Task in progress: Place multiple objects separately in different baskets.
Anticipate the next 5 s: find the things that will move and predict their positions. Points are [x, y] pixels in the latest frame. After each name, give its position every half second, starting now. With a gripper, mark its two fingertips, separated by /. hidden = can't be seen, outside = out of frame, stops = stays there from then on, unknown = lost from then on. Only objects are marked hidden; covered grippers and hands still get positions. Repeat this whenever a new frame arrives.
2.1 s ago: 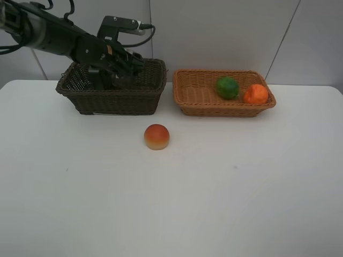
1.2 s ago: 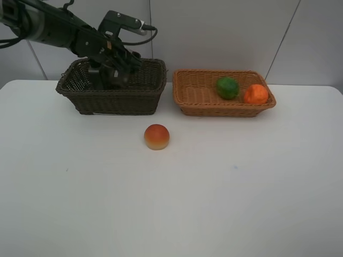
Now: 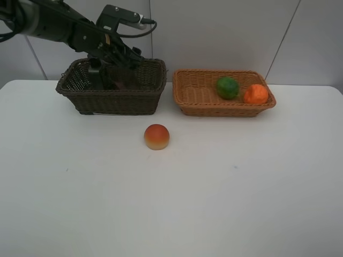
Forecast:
black robot gripper: [110, 63]/[136, 67] [113, 53]/[139, 60] [107, 57]/[140, 64] [114, 70]/[148, 82] [124, 89]/[155, 105] [135, 109]/[161, 128] [141, 119]/[165, 137] [144, 122]/[167, 141] [145, 126]/[167, 145] [146, 131]/[167, 150] [147, 132]/[167, 152]

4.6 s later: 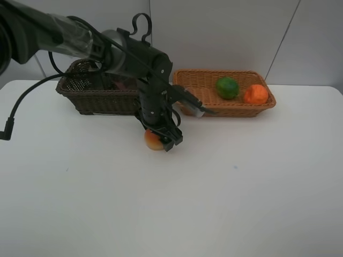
red-yellow peach: [156, 138] [157, 138] [158, 139] [165, 129] [175, 116] hidden hidden hidden [202, 93] [207, 93] [206, 93]
black robot gripper: [147, 132]/[167, 151] [147, 133]/[167, 152] [149, 134]/[164, 151] [157, 124]/[172, 141] [167, 111]/[184, 127] [185, 84]/[202, 95] [191, 75]/[205, 83] [189, 85]/[205, 93] [188, 82]/[210, 92] [188, 82]/[209, 92] [176, 68]/[201, 81]

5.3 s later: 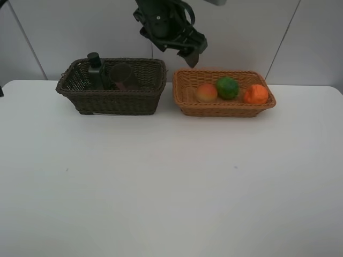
black robot gripper: [162, 51]/[192, 67] [73, 29]/[113, 46] outside outside outside outside outside outside outside outside outside

